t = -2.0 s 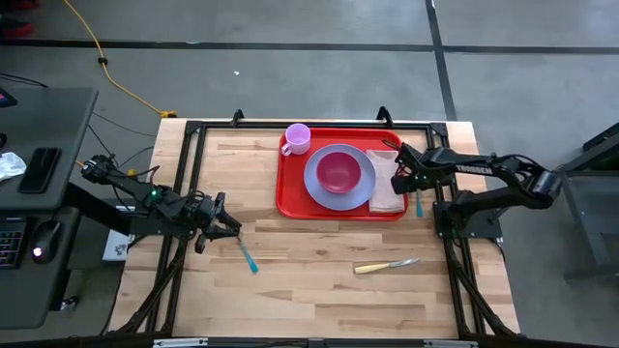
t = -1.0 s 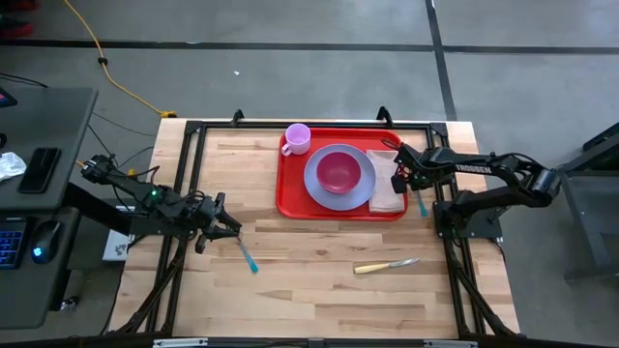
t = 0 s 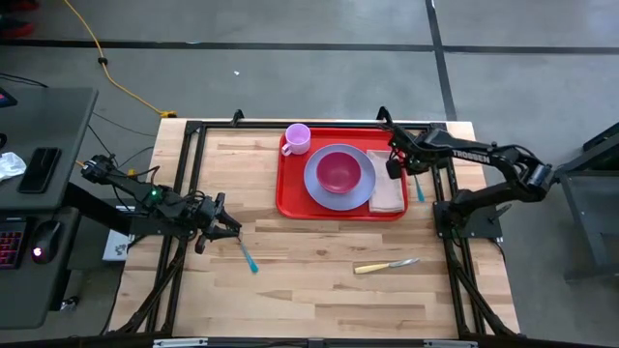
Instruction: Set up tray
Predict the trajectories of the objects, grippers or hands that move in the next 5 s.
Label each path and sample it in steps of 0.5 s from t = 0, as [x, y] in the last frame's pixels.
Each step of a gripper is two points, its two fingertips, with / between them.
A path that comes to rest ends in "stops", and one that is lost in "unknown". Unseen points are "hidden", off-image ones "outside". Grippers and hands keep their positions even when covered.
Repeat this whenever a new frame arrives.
fork with teal handle: [415, 174] [405, 174] [398, 176] [392, 178] [386, 180] stops
robot's right gripper: [412, 171]/[412, 171] [402, 170]/[402, 170] [388, 171]/[389, 171] [382, 176]/[383, 176] [382, 177]/[383, 177] [383, 173]/[384, 173] [384, 175]/[384, 175] stops

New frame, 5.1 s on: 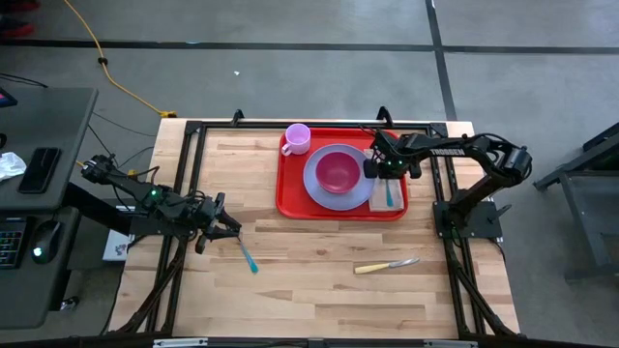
robot's left gripper: [241, 226]/[238, 236] [242, 226]/[238, 236] [242, 226]/[238, 236] [242, 226]/[238, 236] [242, 225]/[238, 235] [238, 216]/[233, 226] [233, 201]/[228, 210] [230, 193]/[225, 201] [240, 202]/[238, 206] [217, 213]/[221, 216] [220, 219]/[227, 223]
robot's right gripper: [380, 178]/[384, 178] [379, 179]/[384, 179] [384, 165]/[388, 165] [382, 161]/[386, 162] [380, 168]/[383, 167] [387, 176]/[389, 174] [397, 186]/[399, 184] [389, 193]/[390, 191] stops

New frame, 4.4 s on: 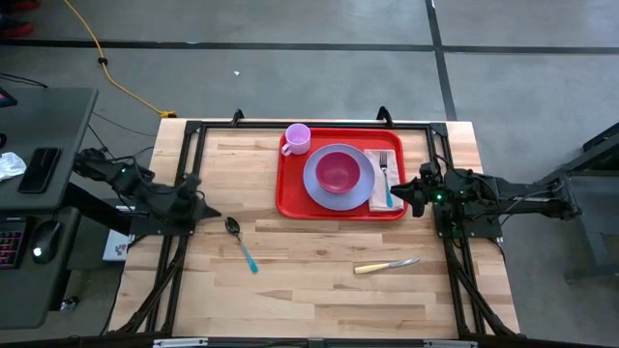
spoon with teal handle: [242, 245] [242, 245] [242, 245] [242, 245] [242, 244] [242, 244] [240, 247] [240, 248] [238, 253] [249, 247] [279, 223]
robot's left gripper: [219, 212]/[222, 214] [220, 218]/[226, 222] [220, 217]/[228, 221] [225, 209]/[232, 213] [223, 210]/[229, 215] [224, 212]/[230, 218] [229, 215]/[234, 221] [232, 218]/[233, 219] [234, 220]/[234, 220] [244, 214]/[245, 215] [267, 193]/[267, 193]

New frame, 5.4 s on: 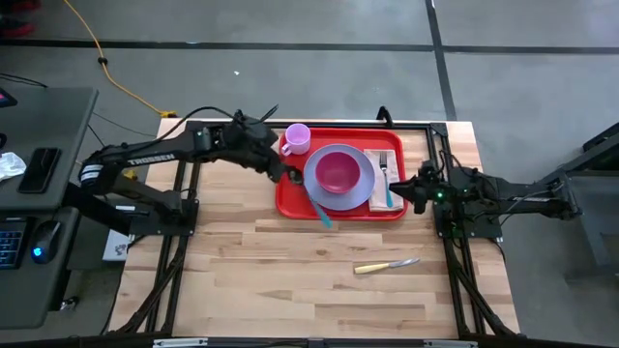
spoon with teal handle: [309, 197] [348, 187] [361, 181] [373, 175] [381, 173] [382, 174] stops
robot's left gripper: [290, 168]/[290, 168] [329, 158]/[330, 158] [356, 150]/[356, 150] [363, 147]/[363, 147] stops
robot's right gripper: [388, 188]/[389, 186] [386, 177]/[386, 174] [387, 171]/[388, 167] [389, 175]/[391, 172] [382, 180]/[387, 174] [377, 182]/[383, 174] [376, 177]/[383, 169] [375, 176]/[380, 171] [376, 174]/[380, 169] [378, 176]/[383, 170] [379, 170]/[383, 165]

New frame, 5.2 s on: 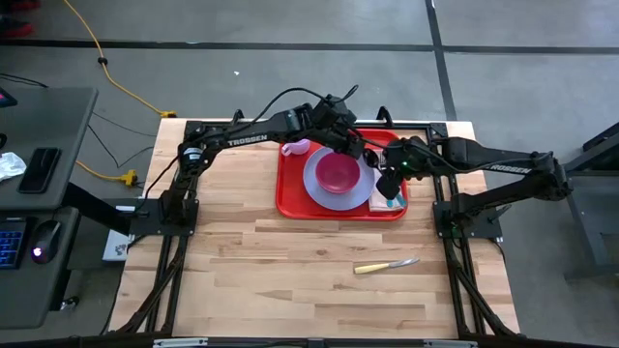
spoon with teal handle: [385, 178] [385, 177] [386, 176] [388, 173] [390, 171] [391, 169] [390, 169] [391, 168] [394, 166] [395, 160] [392, 155]
robot's left gripper: [365, 149]/[365, 149] [366, 149]/[366, 149] [366, 150]/[366, 150] [365, 151]/[365, 151] [364, 149]/[364, 149] [364, 149]/[364, 149] [365, 147]/[365, 148] [365, 147]/[366, 147] [364, 143]/[365, 144] [357, 135]/[359, 136] [339, 128]/[340, 129]
robot's right gripper: [380, 171]/[384, 165] [379, 173]/[384, 167] [379, 176]/[383, 170] [380, 172]/[384, 166] [382, 170]/[383, 168] [382, 169]/[382, 169] [382, 169]/[382, 169] [383, 168]/[383, 168] [385, 167]/[385, 167] [389, 163]/[389, 163] [384, 154]/[384, 154]

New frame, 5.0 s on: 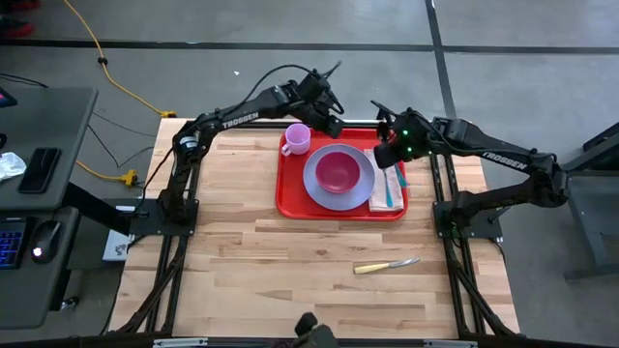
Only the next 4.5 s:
spoon with teal handle: [392, 155] [389, 157] [388, 161] [389, 162] [387, 166] [386, 170] [384, 173] [383, 175] stops
robot's left gripper: [339, 128]/[340, 129] [324, 115]/[326, 116] [313, 103]/[314, 104] [295, 116]/[296, 117] [289, 124]/[290, 126] [297, 138]/[297, 140] [297, 140]/[297, 142] [293, 149]/[294, 150] [275, 152]/[276, 153] [273, 153]/[274, 155]
robot's right gripper: [384, 154]/[384, 154] [379, 155]/[379, 155] [382, 158]/[382, 158] [382, 161]/[382, 161] [379, 172]/[379, 172] [378, 173]/[378, 173] [376, 174]/[376, 174] [375, 173]/[375, 173] [374, 174]/[374, 174] [375, 180]/[375, 180]

